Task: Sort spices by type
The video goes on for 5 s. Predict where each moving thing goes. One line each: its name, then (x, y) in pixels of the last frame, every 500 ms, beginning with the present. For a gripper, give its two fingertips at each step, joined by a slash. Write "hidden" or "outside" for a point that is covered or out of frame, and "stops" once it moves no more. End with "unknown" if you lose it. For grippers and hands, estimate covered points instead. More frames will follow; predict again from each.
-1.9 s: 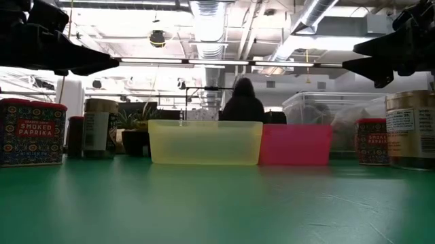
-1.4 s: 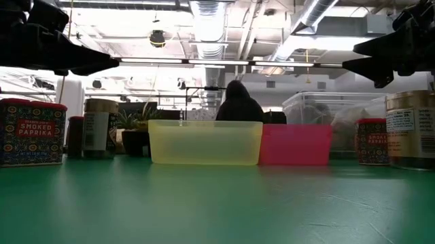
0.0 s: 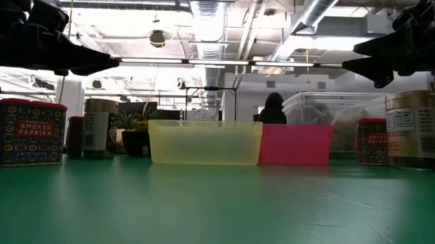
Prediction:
smoked paprika tin with red lid: (374, 142) (374, 142) (374, 142) (374, 142) (374, 142) (374, 142) (374, 142) (374, 142) (374, 142) (376, 142) (379, 134)
robot's left gripper: (115, 66)/(106, 62) (115, 66)/(106, 62) (115, 66)/(106, 62) (115, 66)/(107, 54) (115, 69)/(108, 50) (115, 48)/(107, 29) (114, 30)/(104, 10) (113, 35)/(101, 15) (112, 37)/(100, 17) stops
robot's right gripper: (352, 53)/(342, 67) (352, 53)/(342, 67) (352, 53)/(342, 67) (352, 39)/(342, 62) (351, 38)/(342, 65) (334, 43)/(335, 58) (340, 73)/(341, 72) (349, 108)/(349, 106) (361, 118)/(361, 115) (380, 134)/(377, 129) (383, 122)/(378, 119)

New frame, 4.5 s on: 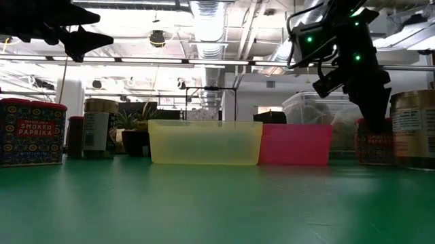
smoked paprika tin with red lid: (376, 142) (379, 134) (319, 82) (299, 105) (279, 127) (274, 142) stops
robot's left gripper: (112, 38)/(99, 19) (112, 38)/(100, 19) (112, 40)/(101, 19) (110, 44)/(97, 21) (108, 61)/(98, 43) (115, 55)/(108, 40) (93, 70)/(92, 59) (72, 81)/(67, 64) (58, 66)/(50, 52) (41, 81)/(38, 73) (37, 97)/(38, 96)
robot's right gripper: (380, 134)/(377, 129) (383, 122)/(378, 119) (318, 75)/(317, 74) (285, 111)/(282, 106) (275, 121)/(274, 118) (276, 122)/(275, 118) (257, 85)/(260, 83) (253, 58)/(259, 59) (252, 51)/(262, 53) (243, 27)/(255, 32) (244, 25)/(255, 29)

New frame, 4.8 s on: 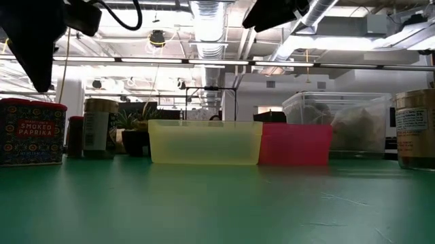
smoked paprika tin with red lid: (31, 133) (32, 133) (32, 133) (78, 131) (133, 132) (145, 135) (146, 136) (146, 136) (146, 136) (159, 124) (220, 90)
robot's left gripper: (41, 91)/(41, 88) (28, 107)/(23, 109) (28, 125)/(18, 127) (84, 122)/(71, 120) (150, 131)/(136, 131) (160, 86)/(144, 84) (120, 72)/(105, 62) (113, 72)/(95, 61) stops
robot's right gripper: (244, 26)/(255, 30) (243, 21)/(255, 26) (243, 21)/(254, 26) (244, 22)/(254, 30) (263, 43)/(270, 50) (253, 49)/(261, 58) (180, 66)/(192, 75) (126, 101)/(145, 102) (137, 123)/(153, 121) (147, 123)/(156, 121) (224, 65)/(225, 66)

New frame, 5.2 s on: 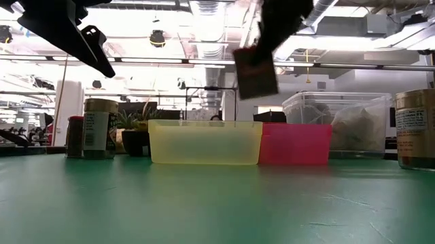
smoked paprika tin with red lid: (256, 73) (265, 97) (274, 120) (281, 135) (287, 140) stops
robot's left gripper: (112, 73)/(94, 63) (112, 73)/(94, 63) (112, 73)/(95, 63) (112, 74)/(95, 63) (112, 73)/(95, 63) (113, 73)/(94, 64) (124, 66)/(104, 58) (132, 56)/(108, 51) (125, 58)/(95, 49) stops
robot's right gripper: (252, 67)/(252, 67) (275, 110)/(276, 105) (276, 124)/(278, 120) (280, 126)/(280, 121) (281, 128)/(280, 124) (282, 116)/(280, 111) (339, 81)/(332, 87) outside outside outside outside

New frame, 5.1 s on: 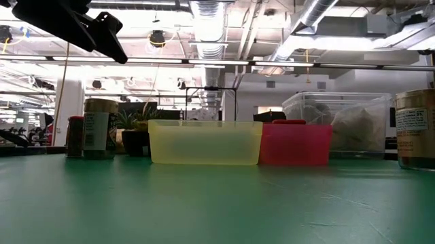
smoked paprika tin with red lid: hidden hidden hidden (323, 84) (285, 104) (287, 122) (284, 131) (281, 140) stops
robot's left gripper: (123, 59)/(93, 48) (123, 58)/(93, 48) (144, 32)/(125, 15) (139, 39)/(121, 17) (138, 39)/(118, 19) (128, 47)/(106, 29) (107, 63)/(82, 46) (99, 66)/(82, 56) (78, 89)/(73, 90) (83, 106)/(81, 109) (85, 117)/(85, 119)
robot's right gripper: outside outside outside (315, 77)/(316, 78) (285, 104)/(284, 100) (288, 116)/(285, 111) (284, 117)/(283, 111) (283, 106)/(283, 102) (269, 43)/(275, 46) (255, 21)/(263, 30) (247, 1)/(257, 14)

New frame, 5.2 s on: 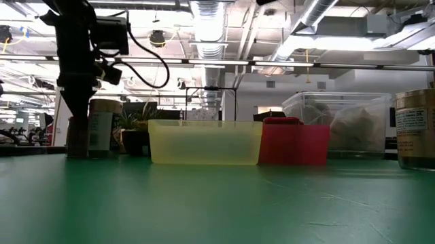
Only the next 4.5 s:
smoked paprika tin with red lid: (83, 137) (86, 138) (81, 112) (113, 110) (145, 109) (169, 118) (166, 129) (165, 134) stops
robot's left gripper: (84, 123)/(84, 126) (85, 129)/(84, 131) (80, 103)/(77, 103) (132, 54)/(126, 46) (144, 82)/(124, 72) (179, 111)/(154, 107) (185, 48)/(159, 36) outside (142, 1)/outside outside
robot's right gripper: outside/(257, 4) outside outside outside/(274, 8) (271, 2)/(281, 26) (297, 20)/(304, 45) (289, 44)/(298, 62) (180, 60)/(198, 73) (155, 54)/(180, 73) (142, 105)/(173, 108)

